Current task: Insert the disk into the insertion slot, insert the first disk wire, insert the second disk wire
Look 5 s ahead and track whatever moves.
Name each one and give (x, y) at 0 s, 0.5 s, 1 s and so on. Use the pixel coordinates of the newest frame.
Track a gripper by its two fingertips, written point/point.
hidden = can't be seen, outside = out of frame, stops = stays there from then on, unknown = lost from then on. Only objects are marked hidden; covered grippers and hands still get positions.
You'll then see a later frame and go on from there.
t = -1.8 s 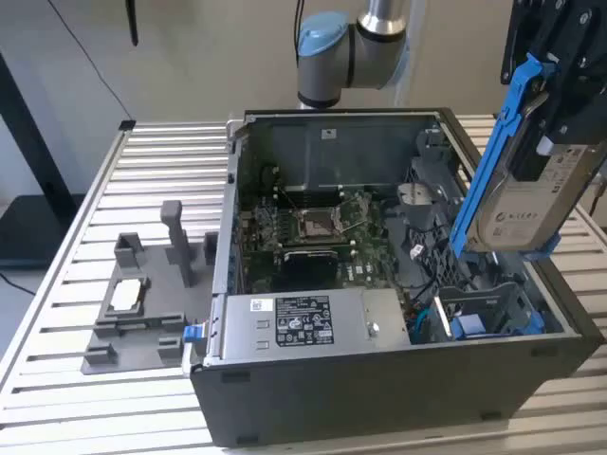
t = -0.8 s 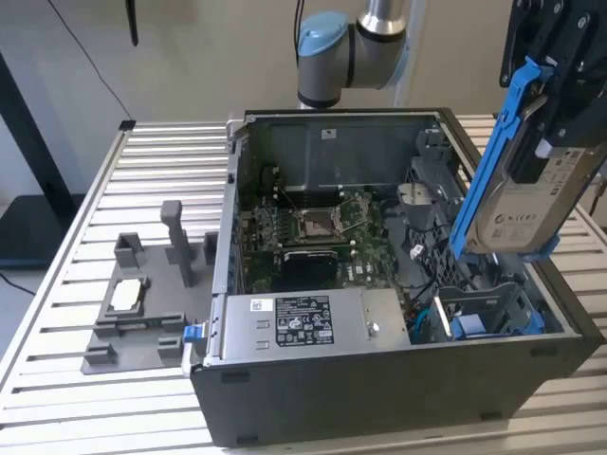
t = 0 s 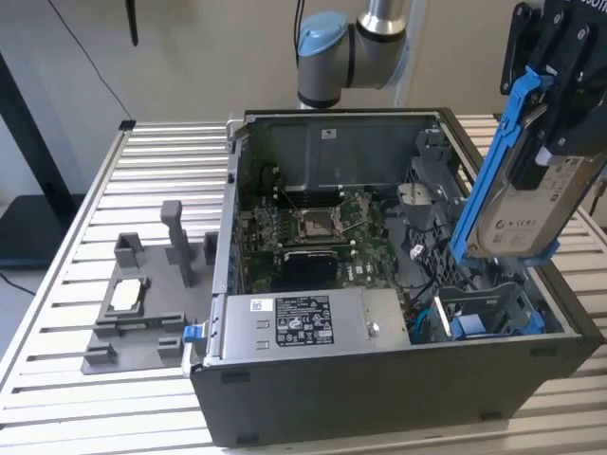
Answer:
hard disk in blue caddy: (534, 174) (532, 181) (529, 188) (527, 195) (525, 201) (522, 208) (520, 214) (517, 220) (515, 227) (512, 232) (509, 238)
black Robotiq gripper: (525, 187)/(515, 173) (523, 193)/(514, 180) (522, 200)/(512, 186) (521, 206)/(511, 192) (519, 213)/(510, 198) (518, 219)/(508, 205) (516, 225)/(507, 211) (515, 232)/(505, 217) (513, 238)/(504, 224) (510, 244)/(501, 229) (507, 248)/(499, 234)

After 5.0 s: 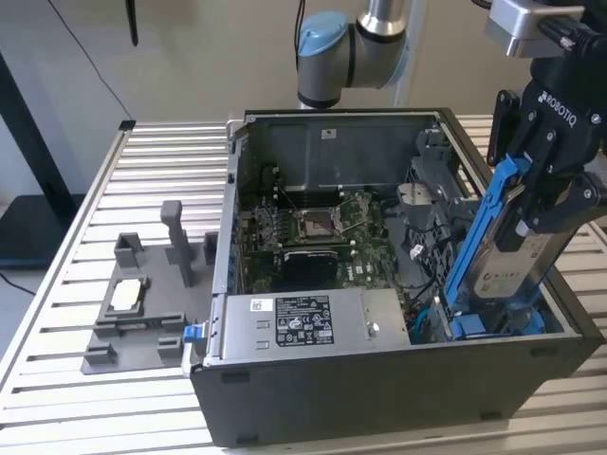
hard disk in blue caddy: (509, 238) (506, 243) (503, 249) (500, 254) (497, 259) (496, 261) (492, 269) (487, 282) (474, 326) (472, 332) (472, 332)
black Robotiq gripper: (507, 248)/(499, 234) (504, 253)/(496, 239) (501, 258)/(493, 243) (498, 262)/(490, 248) (494, 266)/(487, 252) (493, 268)/(485, 254) (493, 270)/(484, 252) (493, 271)/(483, 248) (497, 277)/(477, 236) (500, 278)/(478, 232) (504, 274)/(482, 227)

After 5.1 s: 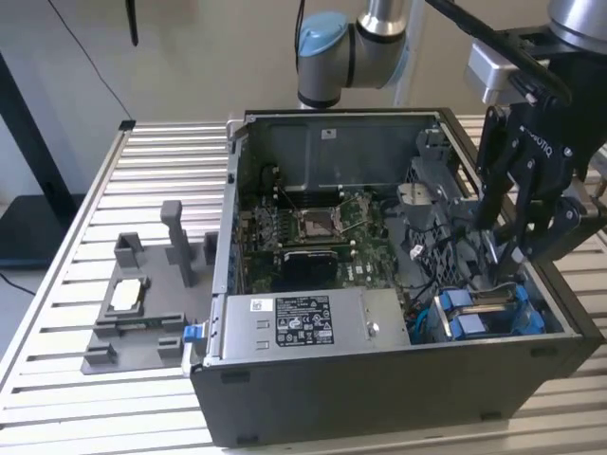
black Robotiq gripper: (505, 273)/(483, 227) (508, 266)/(485, 222) (511, 259)/(487, 217) (513, 256)/(488, 215) (513, 257)/(488, 217) (513, 257)/(489, 218) (510, 251)/(493, 223) (507, 247)/(497, 229) (506, 245)/(499, 234) (506, 247)/(499, 235) (508, 250)/(501, 237)

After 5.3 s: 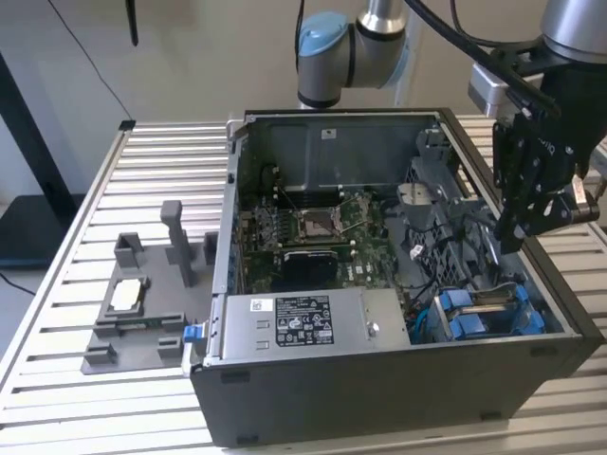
black Robotiq gripper: (509, 251)/(503, 239) (508, 255)/(501, 243) (507, 259)/(500, 247) (507, 265)/(500, 253) (507, 273)/(501, 260) (506, 278)/(501, 266) (504, 282)/(499, 270) (502, 287)/(497, 274) (500, 290)/(496, 277) stops

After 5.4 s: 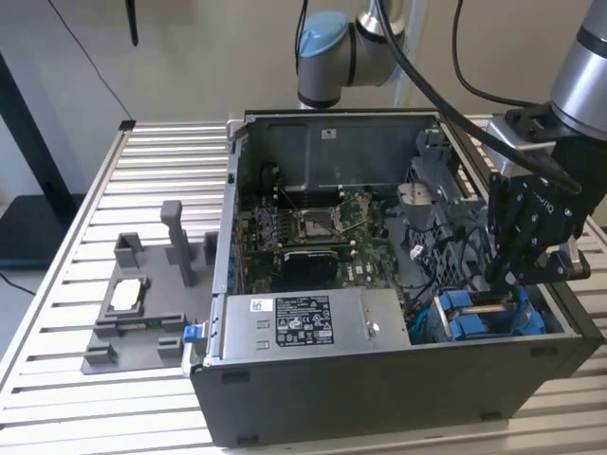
black Robotiq gripper: (498, 295)/(493, 282) (498, 296)/(493, 282) (498, 297)/(492, 283) (504, 287)/(498, 274) (512, 272)/(505, 260) (523, 257)/(512, 243) (521, 255)/(510, 240) (513, 253)/(504, 239) (504, 251)/(495, 237) (495, 250)/(485, 236) (484, 248)/(475, 235)

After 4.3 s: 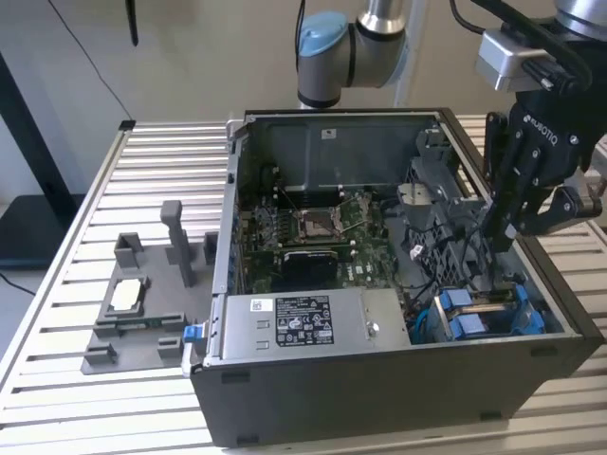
black Robotiq gripper: (499, 250)/(489, 236) (488, 249)/(479, 235) (477, 247)/(469, 234) (475, 245)/(467, 233) (472, 243)/(464, 233) (469, 241)/(461, 231) (465, 240)/(457, 230) (461, 239)/(453, 229) stops

